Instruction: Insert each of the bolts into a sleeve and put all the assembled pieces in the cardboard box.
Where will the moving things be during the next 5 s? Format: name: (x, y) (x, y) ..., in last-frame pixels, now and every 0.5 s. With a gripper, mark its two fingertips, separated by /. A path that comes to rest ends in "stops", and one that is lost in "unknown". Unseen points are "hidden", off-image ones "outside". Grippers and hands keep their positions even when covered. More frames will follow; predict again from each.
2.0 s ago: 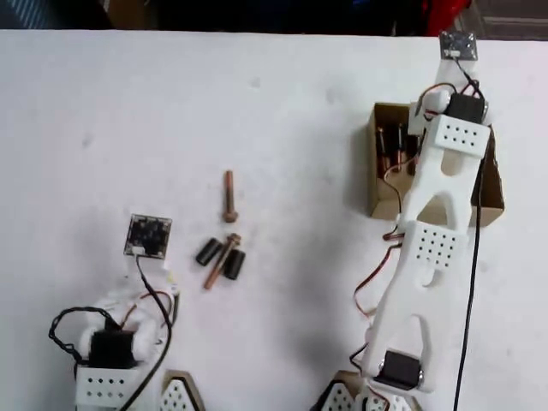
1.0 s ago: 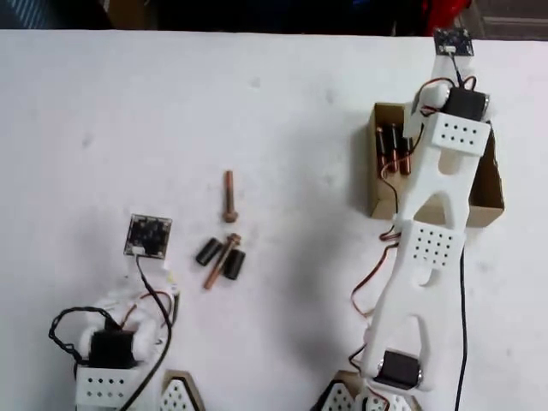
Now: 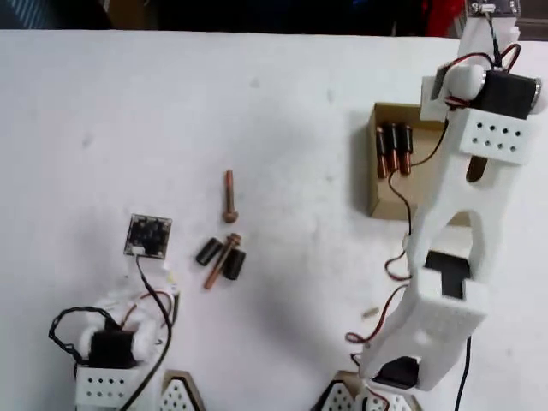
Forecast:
left gripper: (152, 272)/(159, 273) (152, 272)/(159, 273) (152, 272)/(159, 273) (152, 272)/(159, 273) (152, 272)/(159, 273) (152, 272)/(159, 273) (142, 271)/(150, 272) stops
right gripper: (430, 107)/(454, 110) (393, 131)/(419, 128) (355, 174)/(381, 166) (320, 208)/(345, 198) (289, 243)/(311, 230) (271, 257)/(290, 241) (242, 262)/(260, 246) (226, 265)/(246, 252) (223, 265)/(245, 259) (224, 266)/(245, 262) (238, 266)/(255, 261)

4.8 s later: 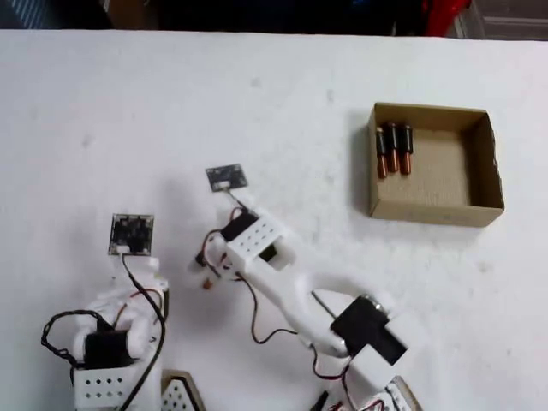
black sleeve: hidden (275, 265) (297, 256) (314, 251) (317, 244) (322, 231) (328, 218) (330, 217) (330, 223) (330, 228) (328, 229)
left gripper: (140, 271)/(148, 272) (140, 271)/(148, 272) (140, 271)/(148, 272) (140, 271)/(148, 272) (140, 271)/(148, 272) (140, 271)/(148, 272) (140, 271)/(148, 272) (140, 271)/(148, 272) (140, 270)/(148, 271) (140, 269)/(148, 271) (138, 256)/(146, 258)
right gripper: (226, 266)/(244, 262) (255, 266)/(271, 260) (290, 257)/(304, 251) (306, 251)/(320, 245) (309, 245)/(325, 238) (314, 233)/(331, 226) (319, 221)/(337, 214) (321, 219)/(339, 212) (321, 223)/(340, 216) (321, 228)/(340, 221) (319, 228)/(337, 221)

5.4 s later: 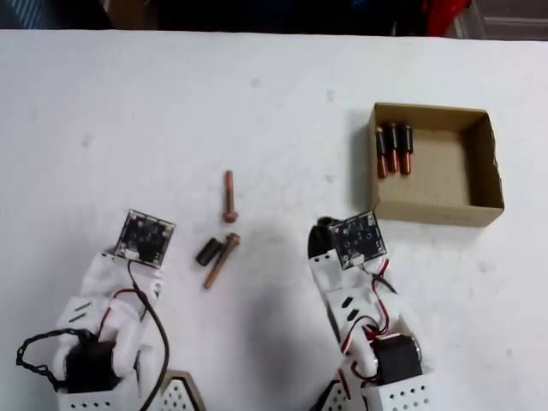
black sleeve: (326, 229) (325, 232) (325, 232) (325, 233) (325, 233) (325, 233) (325, 233) (325, 233) (324, 229) (318, 221) (296, 224)
copper bolt: (222, 261) (222, 261) (222, 261) (222, 261) (222, 261) (222, 261) (222, 261) (221, 259) (218, 249) (215, 231) (217, 221)
left gripper: (136, 243)/(144, 245) (135, 233)/(143, 235) (163, 236)/(171, 241) (196, 239)/(214, 252) (211, 242)/(231, 261) (216, 244)/(236, 265) (219, 247)/(240, 265) (221, 246)/(235, 257) (220, 238)/(229, 245) (215, 221)/(225, 228) (214, 212)/(225, 219)
right gripper: (316, 227)/(335, 220) (314, 230)/(333, 223) (314, 230)/(333, 223) (314, 231)/(333, 224) (314, 231)/(333, 224) (314, 231)/(333, 224) (314, 231)/(333, 224) (314, 231)/(333, 224) (313, 226)/(332, 219) (307, 217)/(325, 209) (285, 220)/(302, 211)

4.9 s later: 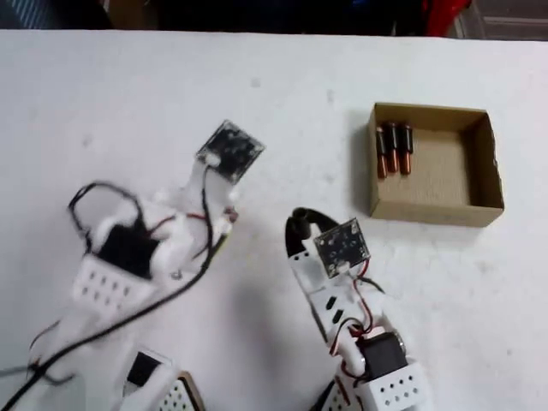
black sleeve: (301, 223) (274, 230) (262, 226) (248, 230) (254, 226) (259, 223) stops
copper bolt: (220, 224) (204, 207) (191, 184) (192, 169) (227, 176) (231, 181) (232, 182) (238, 187) (249, 199) (255, 212) (257, 214)
left gripper: (218, 215)/(229, 223) (200, 201)/(213, 207) (183, 175)/(201, 179) (185, 159)/(205, 161) (222, 165)/(242, 168) (225, 170)/(246, 172) (226, 172)/(247, 174) (232, 177)/(252, 180) (242, 190)/(261, 193) (248, 203)/(266, 207) (248, 205)/(267, 208)
right gripper: (290, 218)/(307, 210) (262, 226)/(279, 215) (251, 222)/(267, 211) (236, 228)/(252, 215) (243, 223)/(260, 211) (249, 219)/(264, 208) stops

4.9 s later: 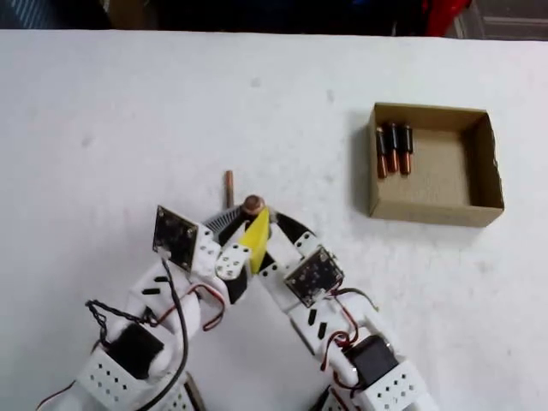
black sleeve: (263, 223) (263, 223) (262, 223) (265, 225) (276, 223) (278, 225) (278, 225) (278, 228) (278, 228) (298, 230) (317, 232)
copper bolt: (257, 214) (257, 214) (261, 221) (265, 226) (276, 223) (277, 225) (277, 225) (278, 228) (278, 228) (298, 229) (318, 230)
left gripper: (248, 205)/(267, 208) (248, 205)/(267, 208) (245, 197)/(280, 207) (216, 173)/(250, 180) (172, 174)/(198, 175) (147, 198)/(162, 201) (147, 224)/(158, 228) (131, 223)/(142, 224) (138, 235)/(148, 236) (143, 249)/(153, 250) (149, 264)/(157, 265)
right gripper: (252, 221)/(267, 210) (252, 221)/(267, 210) (250, 220)/(266, 208) (253, 220)/(270, 208) (263, 217)/(281, 205) (264, 219)/(282, 207) (265, 219)/(283, 207) (265, 222)/(283, 210) (265, 222)/(283, 210) (285, 225)/(304, 215) (306, 228)/(325, 220)

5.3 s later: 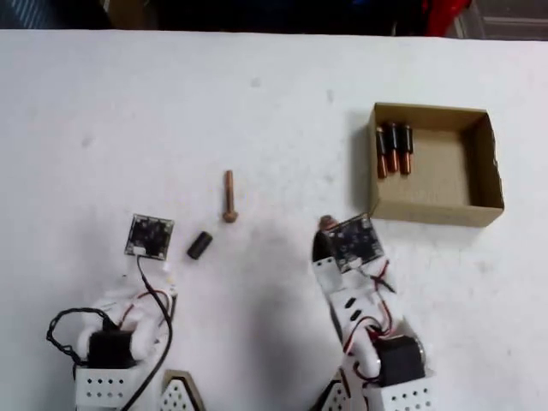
black sleeve: (329, 234) hidden hidden hidden hidden hidden hidden hidden (418, 144) stops
copper bolt: (330, 231) (371, 220) hidden hidden (419, 146) (419, 151) (421, 156) (420, 154) stops
right gripper: (319, 230)/(337, 223) (358, 213)/(378, 208) (395, 152)/(412, 149) (407, 140)/(423, 139) (413, 136)/(428, 135) (413, 141)/(427, 141) (416, 147)/(430, 146) (412, 146)/(432, 145) (408, 127)/(431, 126) (389, 108)/(412, 106) (378, 97)/(402, 94)

